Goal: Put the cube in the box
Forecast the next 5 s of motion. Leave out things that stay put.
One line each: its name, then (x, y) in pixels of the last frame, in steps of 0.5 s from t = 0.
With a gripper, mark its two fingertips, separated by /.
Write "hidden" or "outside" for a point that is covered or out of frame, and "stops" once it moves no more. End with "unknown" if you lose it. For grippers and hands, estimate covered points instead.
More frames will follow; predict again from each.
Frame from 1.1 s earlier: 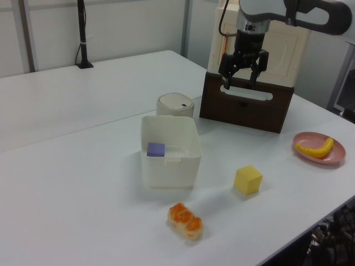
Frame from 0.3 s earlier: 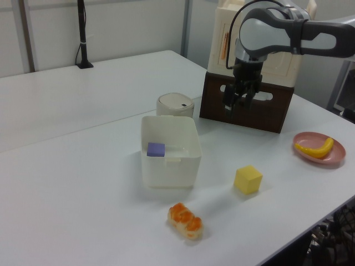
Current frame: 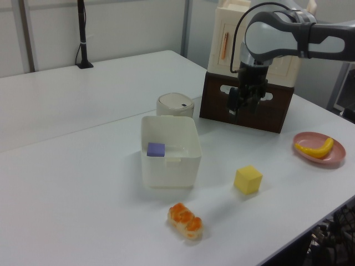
yellow cube: (248, 180) (248, 180) (248, 180) (248, 180) (248, 180) (248, 180) (248, 180) (247, 179) (241, 163) (233, 134) (216, 115)
gripper: (251, 112)/(234, 120) (259, 116)/(238, 123) (261, 139)/(240, 146) (261, 155)/(241, 162) (254, 164)/(235, 171) (255, 166)/(236, 174) (256, 168)/(237, 176) (255, 175)/(241, 182) (249, 165)/(237, 171) (241, 130)/(230, 135) (223, 108)/(212, 114)

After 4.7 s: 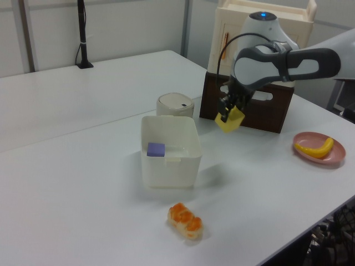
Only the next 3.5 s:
yellow cube: (230, 118) (203, 115) (189, 149) hidden hidden hidden hidden hidden
gripper: (236, 115)/(224, 121) (208, 108)/(198, 114) (188, 122)/(177, 130) (193, 119)/(174, 128) (236, 97)/(212, 104) (254, 87)/(230, 91) (256, 83)/(232, 85) (257, 84)/(233, 86)

